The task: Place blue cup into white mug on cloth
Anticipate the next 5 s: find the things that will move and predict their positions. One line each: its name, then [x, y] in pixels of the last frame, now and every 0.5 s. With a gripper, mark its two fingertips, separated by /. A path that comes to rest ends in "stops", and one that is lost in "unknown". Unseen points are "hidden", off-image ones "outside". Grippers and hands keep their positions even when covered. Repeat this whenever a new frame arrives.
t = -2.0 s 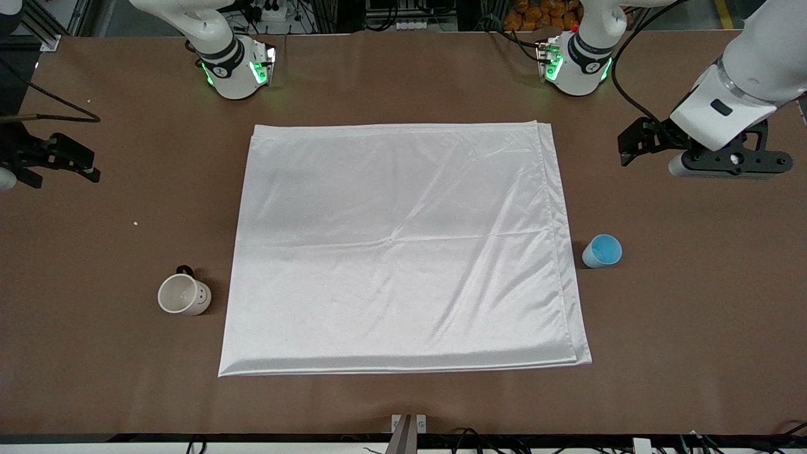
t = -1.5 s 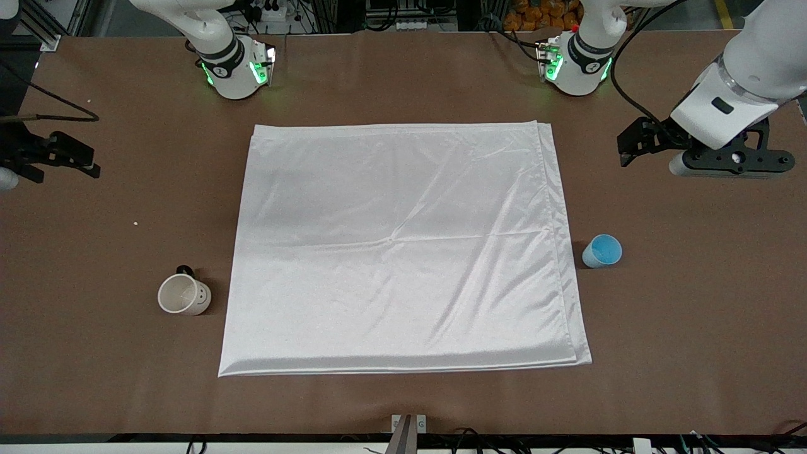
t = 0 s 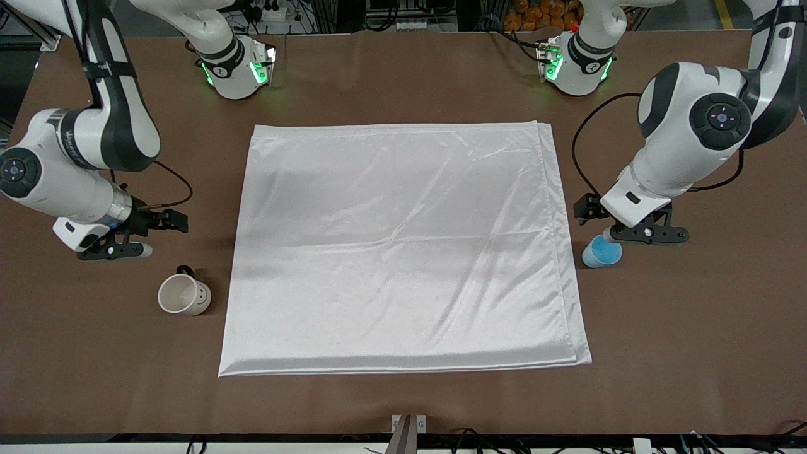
white mug: [184, 294] [184, 294] [185, 294] [186, 297] [209, 299] [279, 282] [357, 258] [402, 246] [420, 241] stops
blue cup: [601, 251] [601, 251] [601, 251] [601, 251] hidden hidden hidden [618, 257] [617, 246] [617, 227] [569, 206]
robot's left gripper: [582, 222]/[625, 224] [572, 231]/[611, 234] [572, 245]/[609, 248] [569, 250]/[604, 253] [568, 250]/[602, 252] [581, 253]/[589, 254] [586, 255]/[587, 255] [596, 261]/[598, 261] [619, 246]/[621, 246] [625, 218]/[627, 218] [562, 201]/[564, 202]
robot's right gripper: [147, 232]/[184, 229] [167, 258]/[202, 255] [175, 268]/[206, 264] [187, 272]/[197, 271] [196, 278]/[204, 277] [282, 259]/[290, 259] [369, 222]/[376, 222] [410, 215]/[416, 214] [416, 220]/[429, 218] [395, 219]/[430, 216] [335, 206]/[377, 204]

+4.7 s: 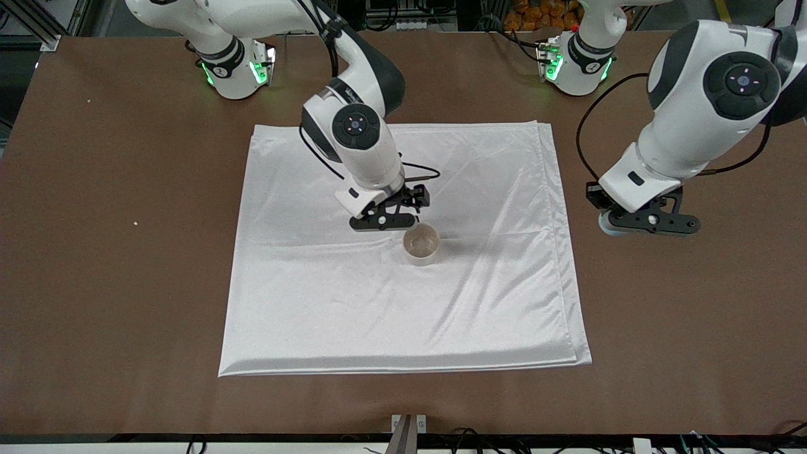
blue cup: [617, 219] [538, 196] [470, 188] [435, 210] [420, 227] [419, 234] [420, 239] stops
robot's left gripper: [605, 213]/[607, 213] [527, 189]/[529, 189] [449, 175]/[451, 176] [417, 205]/[418, 205] [405, 220]/[407, 221] [407, 228]/[408, 229] [404, 226]/[414, 233] [398, 220]/[428, 239] [448, 195]/[490, 210] [505, 138]/[555, 148] [552, 131]/[603, 135]
robot's right gripper: [378, 211]/[417, 209] [280, 205]/[325, 200] [132, 195]/[182, 189] [64, 190]/[115, 189] [59, 181]/[111, 179] [65, 174]/[116, 172] stops

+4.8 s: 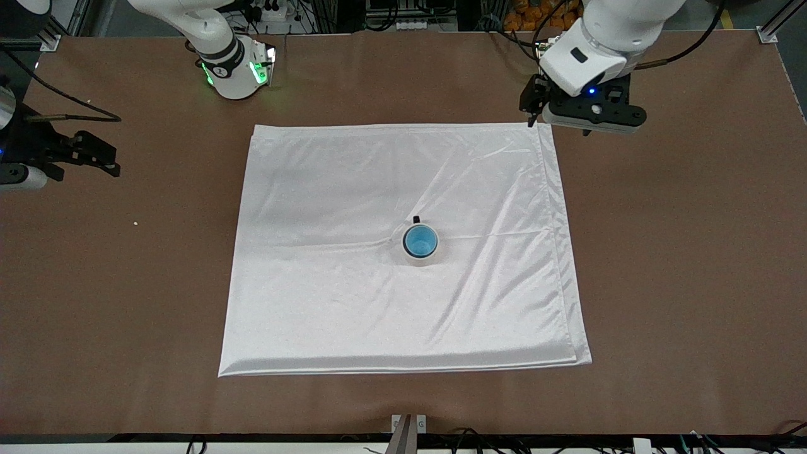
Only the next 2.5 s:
robot's left gripper: [532, 125]/[582, 132] [579, 140]/[630, 140] [588, 143]/[638, 142] [596, 149]/[646, 146] [613, 164]/[662, 159] [621, 171]/[671, 167]

